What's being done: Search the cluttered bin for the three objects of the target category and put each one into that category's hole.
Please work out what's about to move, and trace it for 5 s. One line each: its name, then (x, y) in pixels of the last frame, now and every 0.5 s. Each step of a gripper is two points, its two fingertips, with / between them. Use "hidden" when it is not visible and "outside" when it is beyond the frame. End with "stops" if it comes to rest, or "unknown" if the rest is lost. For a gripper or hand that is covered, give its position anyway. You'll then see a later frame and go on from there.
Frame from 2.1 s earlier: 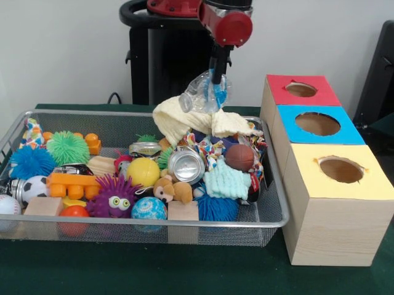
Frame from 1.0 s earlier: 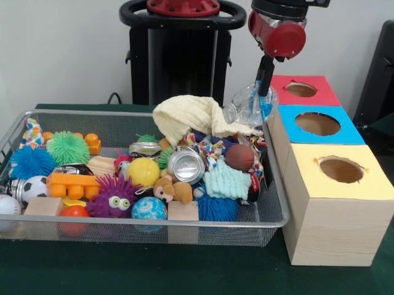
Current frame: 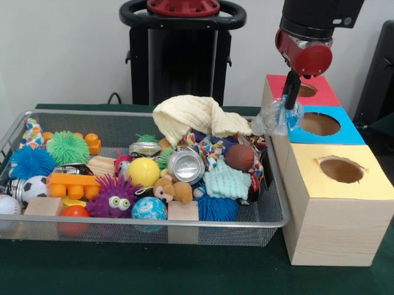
crushed clear plastic bottle: (280, 117) (278, 112) (289, 105) (306, 101) (311, 100) (308, 102) (294, 106) (287, 109) (289, 109) stops
gripper: (280, 102)/(280, 102) (280, 97)/(280, 97) (289, 89)/(289, 89) (311, 84)/(311, 84) (313, 85)/(312, 85) (311, 86)/(311, 86) (297, 90)/(297, 90) (289, 94)/(289, 93) (291, 94)/(291, 94) (291, 97)/(291, 97) (291, 97)/(291, 97)

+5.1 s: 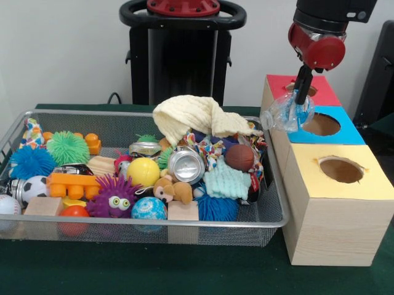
crushed clear plastic bottle: (289, 112) (288, 109) (288, 107) (292, 107) (300, 111) (283, 141) (254, 180) (255, 184) stops
gripper: (291, 97)/(291, 97) (292, 93)/(292, 93) (289, 91)/(289, 91) (294, 92)/(294, 92) (302, 94)/(302, 94) (306, 100)/(298, 88) (306, 99)/(299, 87) (306, 98)/(299, 86) (293, 99)/(287, 86) (255, 102)/(253, 90) (238, 111)/(237, 100)

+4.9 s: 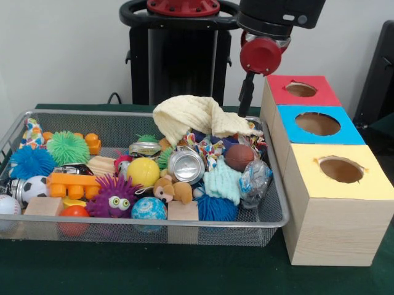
crushed clear plastic bottle: (255, 184) (255, 184) (255, 184) (255, 184) (255, 184) (255, 184) (255, 184) (255, 184) (255, 184) (247, 207) (233, 220)
gripper: (238, 110)/(237, 99) (243, 122)/(242, 110) (230, 149)/(230, 138) (229, 165)/(229, 153) (231, 162)/(230, 150) (204, 169)/(203, 156) (213, 172)/(208, 159) (240, 166)/(231, 153) (250, 173)/(239, 160) (260, 179)/(247, 166) (265, 186)/(252, 174)

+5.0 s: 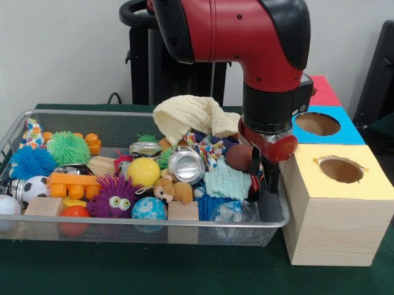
crushed clear plastic bottle: (233, 220) (233, 220) (233, 220) (233, 220) (233, 220) (232, 220) (229, 219) (226, 220) (224, 220) (218, 219) (201, 203)
mint green knitted cloth: (227, 181) (227, 181) (227, 181) (227, 181) (226, 181) (224, 181) (221, 180) (217, 181) (215, 183) (219, 183) (223, 184)
wooden block: (183, 222) (183, 222) (183, 222) (183, 222) (183, 222) (183, 222) (182, 222) (181, 222) (180, 222) (177, 222) (167, 221)
blue globe ball: (149, 214) (149, 214) (149, 214) (149, 214) (149, 214) (149, 214) (148, 214) (147, 214) (146, 214) (143, 214) (134, 212)
gripper: (265, 186)/(252, 174) (262, 192)/(249, 180) (269, 197)/(254, 185) (280, 201)/(264, 191) (263, 203)/(249, 192) (250, 208)/(237, 195) (237, 212)/(226, 198) (227, 213)/(218, 199) (224, 216)/(220, 210) (218, 216)/(217, 214) (200, 203)/(199, 201)

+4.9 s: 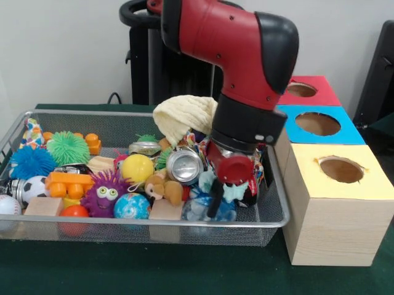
crushed clear plastic bottle: (207, 213) (175, 164) (147, 119) (171, 109) (215, 104) (275, 100) (289, 106) (278, 109) (273, 106) (279, 103) (281, 103)
wooden block: (166, 221) (174, 222) stops
blue globe ball: (132, 211) (140, 214) stops
gripper: (203, 207)/(202, 205) (171, 155)/(171, 153) (144, 111)/(144, 110) (170, 100)/(170, 99) (213, 96)/(212, 95) (270, 92)/(269, 91) (286, 99)/(284, 98) (277, 102)/(276, 101) (270, 99)/(269, 98) (279, 97)/(277, 95) (280, 96)/(279, 94)

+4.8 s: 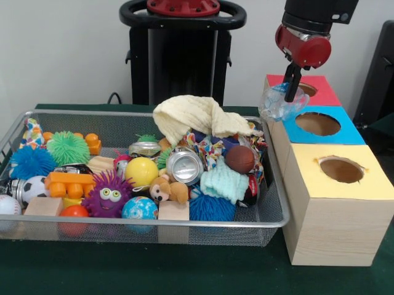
crushed clear plastic bottle: (283, 102) (280, 103) (290, 95) (300, 88) (302, 89) (301, 96) (305, 100) (313, 105) (316, 109) (318, 113) (318, 114)
gripper: (281, 96)/(279, 94) (278, 97)/(277, 96) (284, 92)/(283, 91) (300, 81)/(299, 79) (303, 82)/(301, 81) (298, 91)/(296, 90) (303, 94)/(302, 93) (311, 99)/(310, 97) (315, 104)/(313, 103) (316, 107)/(313, 104) (311, 112)/(301, 102)

